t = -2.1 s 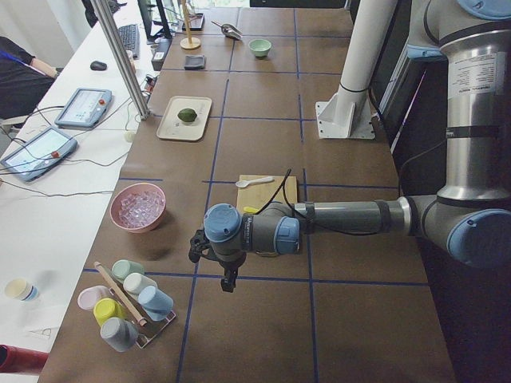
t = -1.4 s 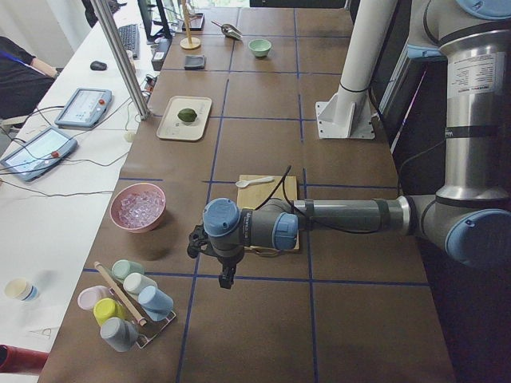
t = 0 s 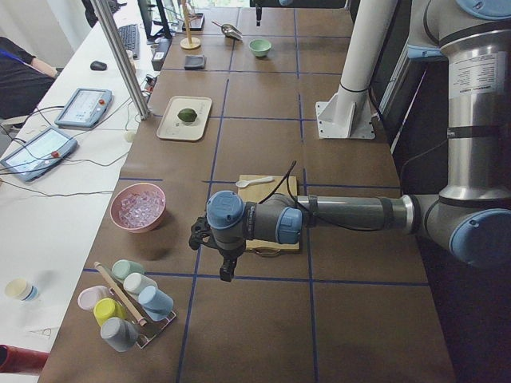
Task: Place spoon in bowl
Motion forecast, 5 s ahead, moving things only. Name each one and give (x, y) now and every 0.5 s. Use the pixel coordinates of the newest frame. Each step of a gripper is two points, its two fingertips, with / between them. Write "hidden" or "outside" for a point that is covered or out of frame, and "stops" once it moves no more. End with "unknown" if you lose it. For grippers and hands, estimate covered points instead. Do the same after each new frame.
green bowl: (259, 48) (259, 48) (259, 48) (259, 48) (257, 56) (253, 69) (249, 82) (247, 96) (248, 107) (252, 110) (254, 112)
robot's right gripper: (260, 32)/(260, 27) (261, 40)/(261, 34) (261, 43)/(261, 37) (260, 44)/(260, 41) (260, 43)/(260, 43) (256, 45)/(256, 45) (249, 66)/(249, 66) (251, 94)/(251, 94) (255, 104)/(255, 104) (257, 103)/(257, 103) (254, 102)/(257, 98)

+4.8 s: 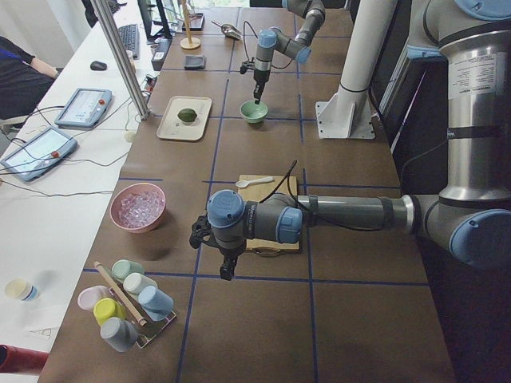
robot's left gripper: (231, 274)/(240, 247) (230, 269)/(239, 243) (211, 251)/(223, 227) (204, 243)/(218, 220) (209, 233)/(221, 210) (228, 210)/(232, 188) (245, 196)/(245, 176) (261, 189)/(258, 172) stops
robot's right gripper: (257, 103)/(257, 102) (248, 95)/(253, 89) (239, 75)/(242, 67) (238, 48)/(237, 41) (248, 17)/(245, 11) (258, 7)/outside stops

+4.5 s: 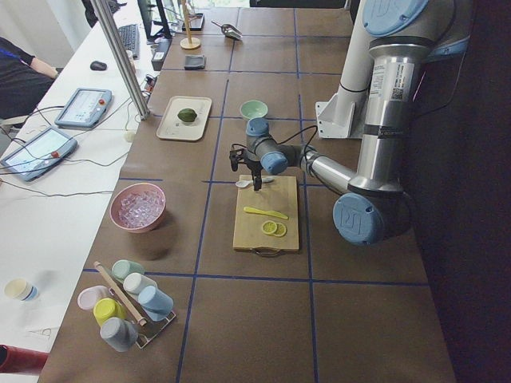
white spoon: (253, 182) (253, 182) (253, 182) (253, 180) (251, 173) (249, 166) (250, 151) (256, 131) (259, 123) (259, 116) (259, 112)
robot's left gripper: (257, 191)/(254, 175) (258, 188)/(256, 175) (258, 188)/(256, 178) (257, 187)/(256, 181) (257, 185)/(256, 182) (255, 178)/(255, 175) (249, 155)/(250, 152) (258, 133)/(260, 131) (261, 126)/(264, 125) (257, 118)/(260, 117) (258, 113)/(260, 112)

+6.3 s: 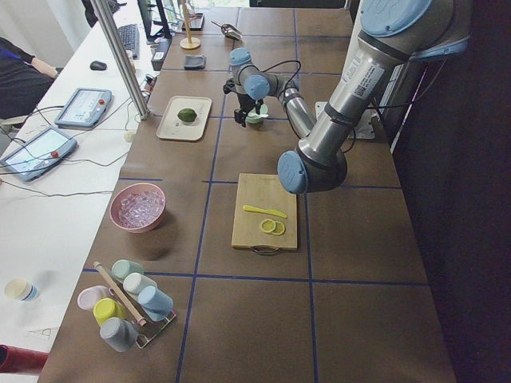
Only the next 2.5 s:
robot's left gripper: (245, 128)/(258, 116) (217, 157)/(229, 143) (201, 202)/(213, 183) (220, 260)/(227, 233) stops

